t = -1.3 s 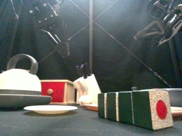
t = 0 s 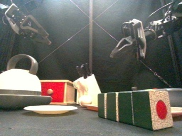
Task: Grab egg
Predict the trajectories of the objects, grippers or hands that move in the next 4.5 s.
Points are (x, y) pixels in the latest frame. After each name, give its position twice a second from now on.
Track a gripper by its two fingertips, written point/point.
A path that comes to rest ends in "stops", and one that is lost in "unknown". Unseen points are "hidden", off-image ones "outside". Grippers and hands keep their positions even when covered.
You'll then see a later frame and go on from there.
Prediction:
left gripper: (50, 43)/(48, 44) (45, 37)/(47, 45) (44, 36)/(47, 45) (44, 37)/(47, 46) (44, 37)/(46, 47) (44, 38)/(46, 47) (43, 39)/(46, 48) stops
right gripper: (111, 56)/(117, 57) (82, 68)/(86, 68) (83, 68)/(86, 69) (88, 58)/(92, 59) (92, 73)/(95, 71) (85, 78)/(90, 75) (83, 86)/(89, 83) (82, 93)/(89, 91) (81, 100)/(89, 98) (81, 103)/(90, 99)

